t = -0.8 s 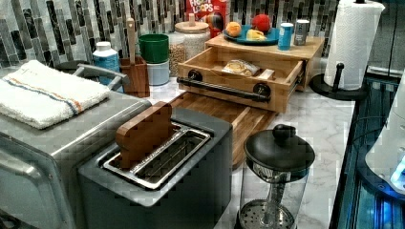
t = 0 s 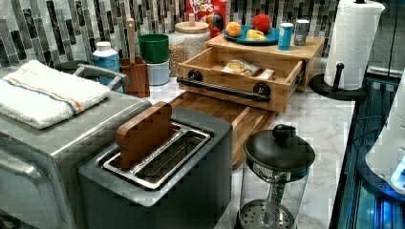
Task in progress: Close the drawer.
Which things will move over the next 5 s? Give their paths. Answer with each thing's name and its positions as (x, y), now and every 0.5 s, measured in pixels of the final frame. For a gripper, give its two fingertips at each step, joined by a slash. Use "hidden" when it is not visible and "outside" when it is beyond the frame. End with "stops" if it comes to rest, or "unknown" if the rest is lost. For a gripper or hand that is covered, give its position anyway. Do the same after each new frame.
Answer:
wooden drawer with black handle: (239, 78) (239, 78) (239, 78) (239, 78) (239, 78) (239, 78) (239, 78) (239, 78) (240, 77) (244, 74) (251, 68)
black robot gripper: outside outside outside (166, 51)/(182, 46) (178, 62)/(188, 59) (194, 77)/(196, 76) (204, 91)/(207, 90) (203, 96)/(206, 95) (212, 104)/(214, 103) (230, 100)/(232, 99) (228, 86)/(231, 85)

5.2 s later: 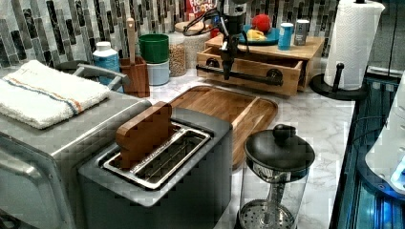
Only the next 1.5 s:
wooden drawer with black handle: (254, 66) (260, 62) stops
black robot gripper: (225, 80)/(228, 79) (233, 72)/(236, 71) stops

